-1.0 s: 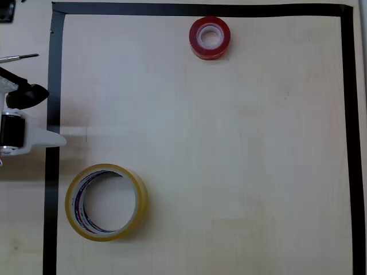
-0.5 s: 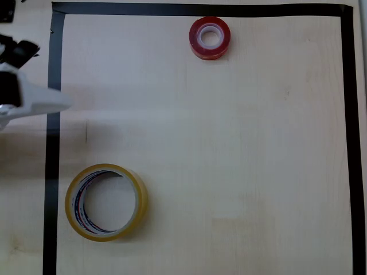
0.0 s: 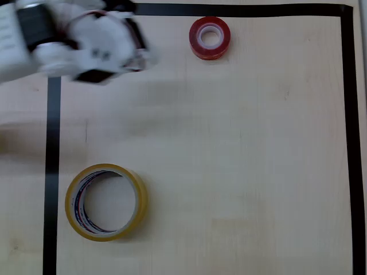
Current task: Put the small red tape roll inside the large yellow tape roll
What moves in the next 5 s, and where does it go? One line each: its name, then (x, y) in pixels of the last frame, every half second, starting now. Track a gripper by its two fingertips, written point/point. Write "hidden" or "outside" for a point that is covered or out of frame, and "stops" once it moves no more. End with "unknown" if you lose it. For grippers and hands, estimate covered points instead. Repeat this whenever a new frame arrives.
small red tape roll: (210, 38) (210, 38) (210, 35) (211, 35) (205, 36) (189, 37) (184, 36) (177, 30) (177, 30) (185, 66) (169, 92)
gripper: (153, 64)/(153, 64) (198, 54)/(217, 44) (195, 53)/(213, 43) (179, 51)/(196, 42) (175, 50)/(192, 41) (153, 60)/(169, 55) (146, 52)/(163, 45) (157, 35)/(174, 26) (160, 49)/(177, 41) (158, 87)/(177, 82) (146, 101)/(153, 100)

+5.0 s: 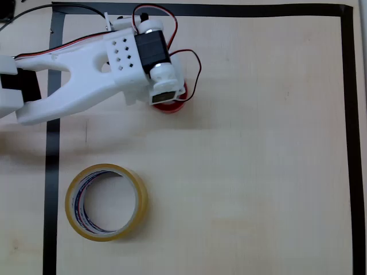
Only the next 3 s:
small red tape roll: (169, 92) (181, 74) (154, 196) (110, 210) (109, 204) (109, 198) (108, 194)
gripper: (146, 101)/(153, 100) (160, 86)/(167, 84) (130, 192)/(138, 194) (89, 204)/(96, 207) (88, 202)/(110, 210) (66, 155)/(66, 155) (78, 136)/(78, 136)

